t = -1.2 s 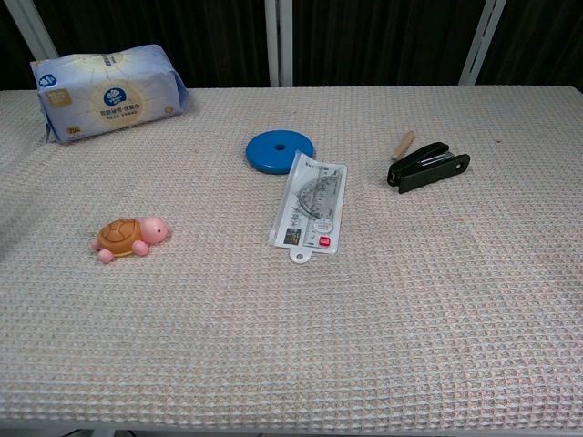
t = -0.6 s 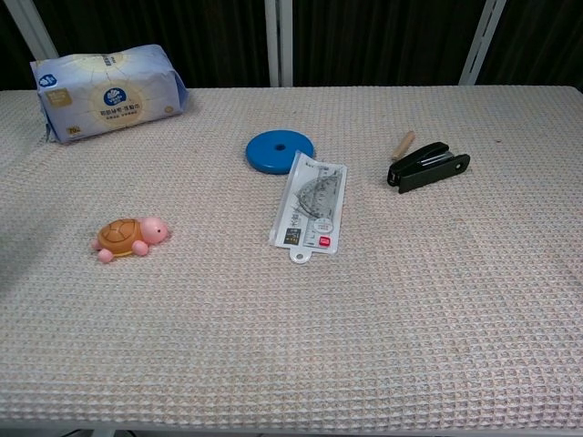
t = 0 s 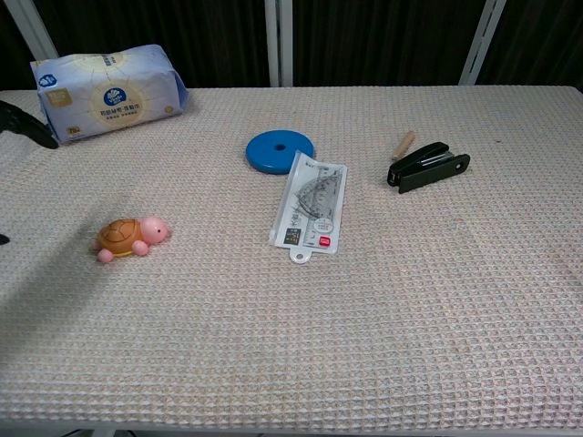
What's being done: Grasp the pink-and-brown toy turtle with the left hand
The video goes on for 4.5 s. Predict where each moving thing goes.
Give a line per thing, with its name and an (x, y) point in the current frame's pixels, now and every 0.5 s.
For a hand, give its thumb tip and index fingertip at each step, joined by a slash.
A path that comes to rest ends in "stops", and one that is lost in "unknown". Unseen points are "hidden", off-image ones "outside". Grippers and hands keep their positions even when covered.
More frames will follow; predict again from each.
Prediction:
left robot hand: (8, 240)/(56, 147) (77, 251)/(109, 186) (106, 266)/(126, 208) (119, 256)/(129, 218) (123, 250)/(116, 227) (120, 251)/(123, 220) (120, 251)/(115, 223) (120, 247)/(113, 218) (119, 242)/(128, 202) outside

